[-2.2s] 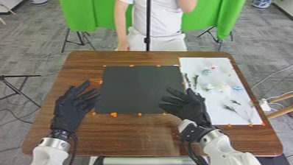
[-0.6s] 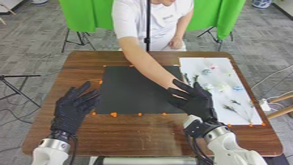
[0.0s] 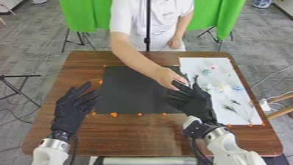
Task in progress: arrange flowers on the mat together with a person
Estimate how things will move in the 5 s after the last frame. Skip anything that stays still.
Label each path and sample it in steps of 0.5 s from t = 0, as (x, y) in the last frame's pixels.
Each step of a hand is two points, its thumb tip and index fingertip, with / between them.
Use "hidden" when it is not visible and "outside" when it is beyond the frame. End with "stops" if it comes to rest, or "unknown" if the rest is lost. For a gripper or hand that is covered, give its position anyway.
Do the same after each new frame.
green leafy sprig: (183, 84) (118, 90) (117, 99) stops
right robot hand: (195, 84)/(173, 82) (195, 84)/(172, 82) (195, 85)/(172, 82) (194, 85)/(172, 83) (195, 84)/(173, 82) (201, 90)/(191, 86) (212, 95)/(209, 90) (230, 97)/(237, 94) (241, 102)/(260, 98) (235, 111)/(251, 106) (234, 111)/(248, 106)
human hand on the left: (186, 82)/(182, 89) (121, 84)/(118, 89) (119, 94)/(115, 99) (127, 89)/(121, 93) (119, 45)/(114, 50) (122, 50)/(118, 55) (124, 53)/(120, 57) outside outside outside outside

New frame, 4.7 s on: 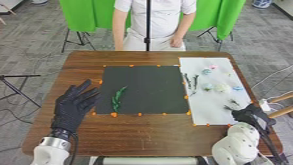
branched sprig with yellow-green buds: (239, 110) (238, 110) (237, 109) (237, 109) (237, 109) (235, 106) (219, 91) (174, 90) (144, 92) (138, 97) (137, 99)
left robot hand: (72, 86)/(89, 80) (71, 86)/(88, 80) (70, 86)/(88, 81) (69, 86)/(87, 81) (69, 86)/(87, 81) (69, 86)/(86, 80) (68, 85)/(85, 79) (67, 81)/(85, 75) (68, 76)/(86, 71) (71, 74)/(90, 68) (72, 74)/(90, 69)
right robot hand: (233, 113)/(248, 108) (234, 109)/(249, 104) (236, 105)/(250, 99) (235, 103)/(250, 98) (230, 110)/(243, 106) (231, 108)/(240, 104) (216, 94)/(226, 88) (171, 91)/(179, 84) (142, 91)/(147, 84) (135, 95)/(140, 87) (130, 93)/(138, 82)

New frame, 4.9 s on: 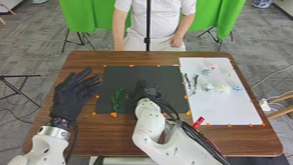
dark green forked sprig: (191, 83) (191, 83) (191, 83) (191, 83) (191, 83) (191, 83) (191, 83) (174, 93) (165, 98) stops
left robot hand: (72, 73)/(91, 68) (69, 78)/(86, 72) (62, 83)/(80, 76) (58, 89)/(74, 79) (59, 90)/(74, 79) (61, 89)/(76, 79) (63, 88)/(79, 78) (63, 88)/(79, 79) (62, 88)/(78, 78) (60, 87)/(77, 77) (58, 86)/(75, 76)
right robot hand: (130, 96)/(138, 86) (127, 82)/(141, 69) (143, 76)/(141, 65) (194, 77)/(186, 70) (206, 79)/(195, 73) (206, 82)/(193, 75) (206, 85)/(191, 76) (205, 85)/(190, 76) (204, 85)/(190, 76) (203, 84)/(189, 75) (202, 82)/(189, 74)
human hand on the left: outside outside outside outside outside outside (188, 78)/(186, 82) (172, 84)/(170, 89) (155, 81)/(153, 85) (139, 66)/(136, 70) (123, 51)/(119, 55)

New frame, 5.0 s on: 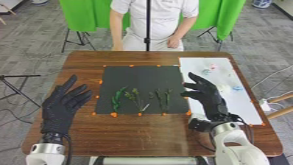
pale blue-white flower: hidden hidden hidden hidden hidden hidden (119, 89) hidden (108, 101) stops
left robot hand: (58, 86)/(75, 76) (58, 86)/(75, 76) (58, 85)/(75, 75) (59, 85)/(76, 75) (59, 85)/(76, 74) (59, 81)/(76, 71) (62, 71)/(80, 61) (63, 65)/(84, 54) (64, 64)/(85, 53) (64, 66)/(85, 55) (61, 73)/(81, 62)
right robot hand: (202, 82)/(189, 74) (203, 88)/(204, 81) (202, 87)/(211, 78) (197, 91)/(206, 81) (198, 92)/(205, 82) (172, 90)/(177, 81) (118, 88)/(122, 78) (105, 89)/(108, 80) (106, 91)/(108, 81) (104, 89)/(108, 78) (102, 77)/(103, 68)
human hand on the right: (167, 44)/(169, 47) (169, 43)/(171, 47) (169, 43)/(171, 47) (169, 43)/(171, 47) (169, 43)/(171, 47) (169, 43)/(171, 47) (169, 43)/(171, 47) (169, 43)/(171, 47) (169, 43)/(172, 47) (171, 42)/(174, 45) (184, 46)/(186, 50)

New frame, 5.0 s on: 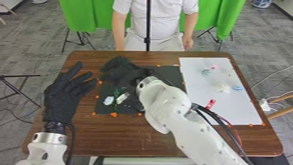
large cream flower: (223, 88) (223, 88) (222, 86) (176, 81) (123, 77) (123, 80) stops
left robot hand: (61, 73)/(81, 62) (60, 81)/(78, 69) (62, 86)/(79, 75) (67, 87)/(84, 77) (70, 87)/(86, 77) (70, 86)/(87, 77) (71, 86)/(87, 77) stops
right robot hand: (102, 77)/(103, 68) (163, 74)/(152, 66) (199, 74)/(180, 68) (200, 78)/(181, 72) (201, 78)/(183, 72) (201, 78)/(184, 72) (202, 78)/(185, 72) (217, 81)/(209, 74) (226, 82)/(230, 75) (235, 83)/(251, 76) (232, 85)/(245, 78)
human hand on the right: (184, 46)/(186, 50) (207, 72)/(212, 77) (218, 86)/(223, 90) (171, 80)/(174, 84) (118, 74)/(120, 79) (116, 73)/(121, 76) (178, 43)/(180, 47) (174, 49)/(177, 52) stops

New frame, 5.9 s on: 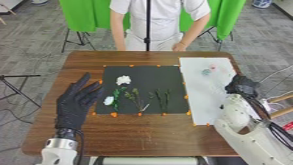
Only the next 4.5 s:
small blue flower: (230, 89) (191, 87) (153, 85) (128, 86) (126, 91) (128, 93) stops
left robot hand: (72, 84)/(88, 74) (69, 81)/(87, 69) (65, 78)/(85, 64) (64, 75)/(85, 61) (66, 74)/(86, 61) (67, 77)/(85, 64) (66, 82)/(84, 71) (58, 87)/(75, 75) (50, 92)/(66, 80) (41, 93)/(59, 80)
right robot hand: (227, 88)/(234, 82) (190, 87)/(195, 80) (153, 85)/(157, 77) (130, 85)/(133, 77) (129, 88)/(130, 77) (137, 84)/(136, 70) (156, 69)/(152, 53) (174, 74)/(164, 64) (192, 79)/(177, 74) (196, 78)/(178, 75)
human hand on the right: (173, 49)/(175, 52) (173, 49)/(175, 52) (173, 49)/(175, 52) (173, 49)/(175, 52) (173, 49)/(175, 52) (173, 48)/(175, 52) (174, 48)/(176, 52) (181, 45)/(184, 49) (187, 41)/(192, 45) (205, 71)/(213, 73)

